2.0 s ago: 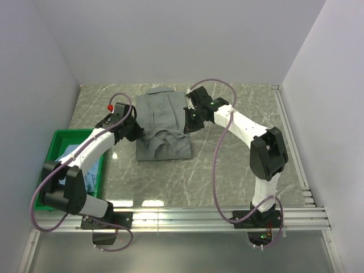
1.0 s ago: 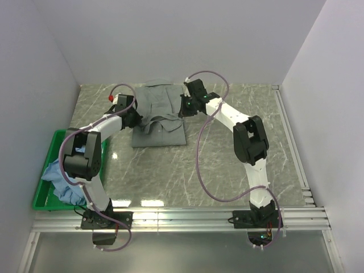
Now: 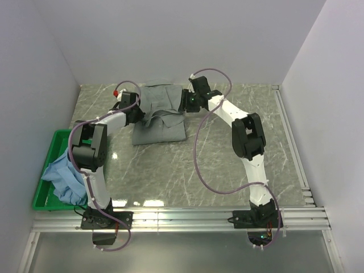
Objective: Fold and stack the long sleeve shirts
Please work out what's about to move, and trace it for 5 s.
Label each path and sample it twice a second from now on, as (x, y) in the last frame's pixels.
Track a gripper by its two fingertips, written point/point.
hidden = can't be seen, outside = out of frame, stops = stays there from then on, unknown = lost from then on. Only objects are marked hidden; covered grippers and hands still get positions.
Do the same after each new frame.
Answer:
robot's left gripper: (142, 117)/(142, 116) (140, 113)/(141, 113) (140, 115)/(141, 114) (135, 117)/(141, 112) (124, 104)/(134, 95) (137, 131)/(144, 125) (139, 120)/(146, 115) (133, 128)/(137, 124) (131, 115)/(137, 111) (135, 115)/(140, 113) (138, 113)/(138, 113)
robot's right gripper: (179, 110)/(186, 111) (175, 109)/(182, 108) (168, 127)/(173, 127) (163, 110)/(168, 109) (170, 104)/(177, 104) (180, 113)/(187, 112) (180, 124)/(186, 124) (172, 132)/(177, 133) stops

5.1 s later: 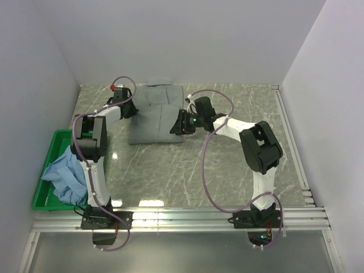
grey long sleeve shirt: (157, 114) (154, 114) (154, 114) (155, 114) (155, 114) (155, 114) (157, 118) (158, 119) (158, 120) (161, 121) (166, 122)
robot's left gripper: (136, 113)/(136, 113) (134, 113)/(134, 113) (134, 113)/(134, 113) (133, 112)/(134, 111) (124, 108)/(131, 101) (137, 141)/(138, 138) (136, 149)/(137, 147) (134, 142)/(141, 136) (140, 148)/(144, 144) (161, 160)/(166, 156) (138, 127)/(149, 122)
robot's right gripper: (170, 132)/(175, 133) (163, 129)/(167, 130) (162, 137)/(166, 139) (163, 139)/(167, 141) (164, 140)/(168, 141) (164, 140)/(168, 141) (172, 141)/(177, 142) (173, 132)/(178, 133) (156, 142)/(160, 144) (177, 137)/(181, 139) (169, 132)/(174, 133)

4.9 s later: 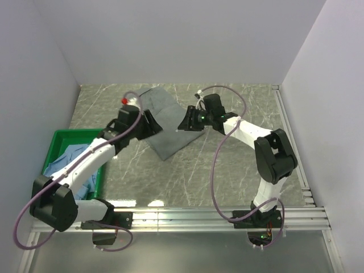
grey long sleeve shirt: (166, 122) (166, 122) (166, 122) (166, 122) (166, 122) (166, 122) (166, 122) (166, 124) (168, 129) (169, 135) (169, 136)
robot's left gripper: (152, 133)/(161, 129) (126, 131)/(139, 124) (127, 132)/(140, 126) (135, 131)/(146, 126) (143, 132)/(144, 131) (142, 133)/(143, 133) (142, 134)/(143, 134) (141, 137)/(143, 136) (152, 159)/(158, 156) (144, 151)/(156, 145) (132, 151)/(143, 144)
robot's right gripper: (178, 128)/(183, 129) (157, 149)/(164, 148) (174, 159)/(180, 157) (202, 151)/(209, 151) (197, 149)/(204, 149) (184, 143)/(192, 146) (178, 145)/(184, 152) (179, 149)/(180, 149) (197, 139)/(197, 139) (200, 134)/(206, 134) (168, 154)/(172, 149)

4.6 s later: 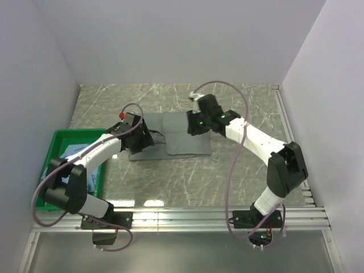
robot's left gripper: (142, 150)/(153, 144) (131, 152)/(142, 145) (130, 153)/(140, 146) (130, 153)/(140, 146) (129, 153)/(140, 146) (129, 153)/(140, 146) (129, 153)/(140, 146) (129, 153)/(139, 146) (129, 153)/(139, 146) (131, 144)/(142, 137) (174, 141)/(183, 139)
robot's right gripper: (188, 132)/(193, 131) (168, 156)/(171, 151) (170, 156)/(172, 152) (172, 156)/(172, 156) (172, 158)/(174, 155) (169, 155)/(171, 152) (171, 155)/(171, 155) (171, 154)/(171, 154) (172, 158)/(172, 158) (173, 150)/(177, 146) (191, 149)/(194, 150)

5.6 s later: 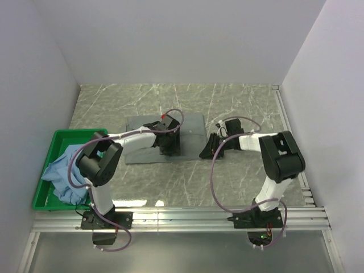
grey long sleeve shirt: (166, 138) (165, 138) (165, 138) (165, 138) (163, 138) (163, 138) (164, 140) (165, 141) (171, 142) (181, 141) (190, 139)
robot's left gripper: (171, 154)/(180, 154) (187, 147)/(200, 151) (196, 157)/(206, 164) (200, 154)/(207, 159) (202, 156)/(202, 156) (199, 153)/(199, 153) (200, 157)/(200, 157) (202, 156)/(205, 156) (173, 134)/(188, 133) (142, 142)/(155, 136) (155, 148)/(164, 142)
robot's right gripper: (200, 155)/(202, 157) (220, 134)/(234, 141) (235, 137)/(249, 149) (235, 139)/(248, 151) (229, 140)/(240, 152) (210, 139)/(219, 151) (192, 134)/(198, 143) (195, 141)/(195, 141) (207, 129)/(207, 129) (222, 122)/(222, 122) (220, 113)/(220, 113)

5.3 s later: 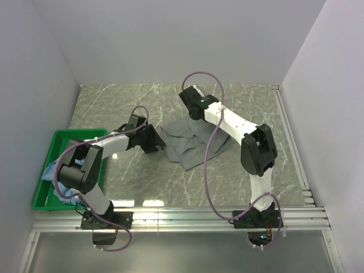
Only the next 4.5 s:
grey long sleeve shirt: (196, 139) (192, 138) (189, 138) (186, 139) (186, 142) stops
robot's left gripper: (158, 150)/(165, 145) (165, 150)/(165, 150) (165, 151)/(165, 151) (165, 152)/(165, 152) (165, 152)/(165, 152) (165, 152)/(165, 152) (165, 152)/(165, 152) (165, 152)/(165, 152) (165, 151)/(165, 150) (159, 148)/(161, 146)
robot's right gripper: (218, 113)/(218, 113) (209, 116)/(209, 116) (196, 124)/(196, 124) (186, 135)/(186, 135) (177, 144)/(178, 144) (178, 145)/(179, 145) (185, 141)/(185, 140) (176, 148)/(181, 146) (173, 144)/(179, 142) (175, 150)/(180, 149)

